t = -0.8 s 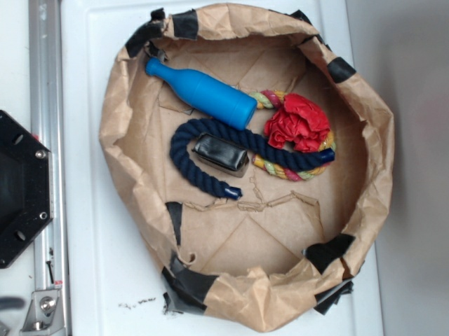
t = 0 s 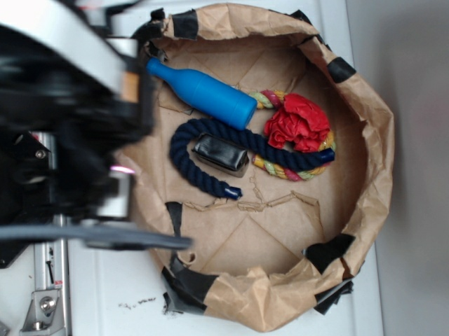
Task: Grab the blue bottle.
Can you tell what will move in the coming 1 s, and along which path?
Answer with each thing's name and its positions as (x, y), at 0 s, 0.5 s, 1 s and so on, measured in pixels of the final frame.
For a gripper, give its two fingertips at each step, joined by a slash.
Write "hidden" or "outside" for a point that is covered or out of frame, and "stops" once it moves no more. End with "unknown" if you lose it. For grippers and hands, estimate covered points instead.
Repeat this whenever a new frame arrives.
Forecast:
robot gripper: (126, 50)/(121, 181) (207, 82)/(184, 159) (222, 68)/(203, 120)

